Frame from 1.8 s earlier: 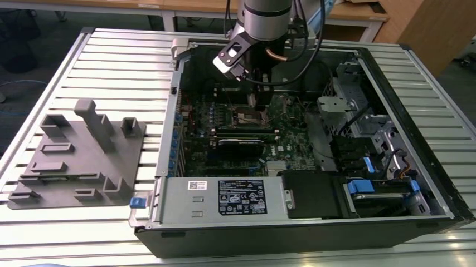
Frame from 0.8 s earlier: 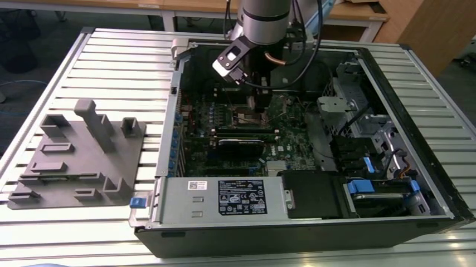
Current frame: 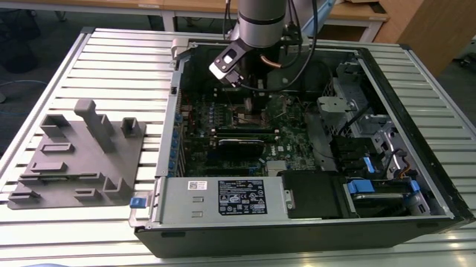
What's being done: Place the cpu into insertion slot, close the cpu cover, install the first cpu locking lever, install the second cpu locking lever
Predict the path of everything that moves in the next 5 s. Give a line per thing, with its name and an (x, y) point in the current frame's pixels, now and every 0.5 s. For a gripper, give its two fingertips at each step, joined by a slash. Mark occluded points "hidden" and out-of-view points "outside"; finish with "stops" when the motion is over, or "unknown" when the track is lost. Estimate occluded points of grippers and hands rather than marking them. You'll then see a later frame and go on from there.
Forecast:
silver CPU chip: (249, 105) (248, 107) (247, 109) (245, 110) (244, 112) (244, 113) (244, 114) stops
gripper: (256, 116)/(254, 103) (254, 117)/(252, 103) (253, 119)/(251, 105) (252, 120)/(250, 106) (251, 122)/(249, 108) (250, 124)/(249, 110) stops

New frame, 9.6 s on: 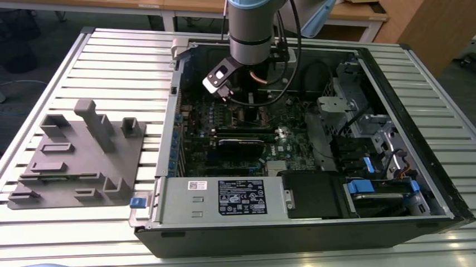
gripper: (249, 126)/(247, 111) (249, 124)/(248, 108) (249, 123)/(248, 107) (249, 122)/(248, 107) (249, 120)/(248, 110) stops

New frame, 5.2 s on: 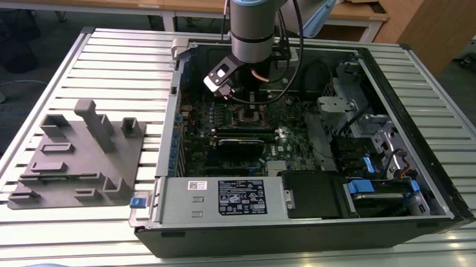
gripper: (249, 119)/(249, 118) (249, 119)/(249, 119) (249, 119)/(249, 119) (249, 119)/(249, 119) (249, 117)/(249, 117) (250, 113)/(250, 113) (251, 109)/(251, 109) stops

